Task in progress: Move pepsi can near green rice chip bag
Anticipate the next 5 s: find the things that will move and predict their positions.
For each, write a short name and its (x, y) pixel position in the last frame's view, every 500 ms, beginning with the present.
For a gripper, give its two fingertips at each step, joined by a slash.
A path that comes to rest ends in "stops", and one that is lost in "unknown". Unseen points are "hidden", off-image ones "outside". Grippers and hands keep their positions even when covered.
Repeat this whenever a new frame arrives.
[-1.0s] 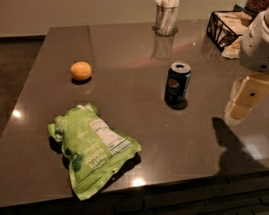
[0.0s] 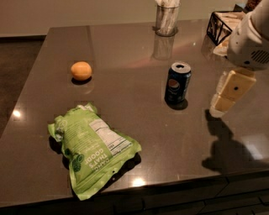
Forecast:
blue pepsi can: (177, 83) (177, 83) (177, 83) (177, 83) (177, 83) (176, 84) (169, 85) (153, 92) (138, 100) (132, 103) (129, 105)
robot gripper: (216, 113)/(215, 51) (203, 107)/(208, 52) (192, 101)/(201, 52) (181, 96)/(192, 53) (174, 92)/(184, 58) (173, 87)/(179, 64) (166, 87)/(171, 66) (150, 95)/(155, 72) (135, 104)/(138, 78) (130, 108)/(132, 80) (127, 110)/(129, 82)

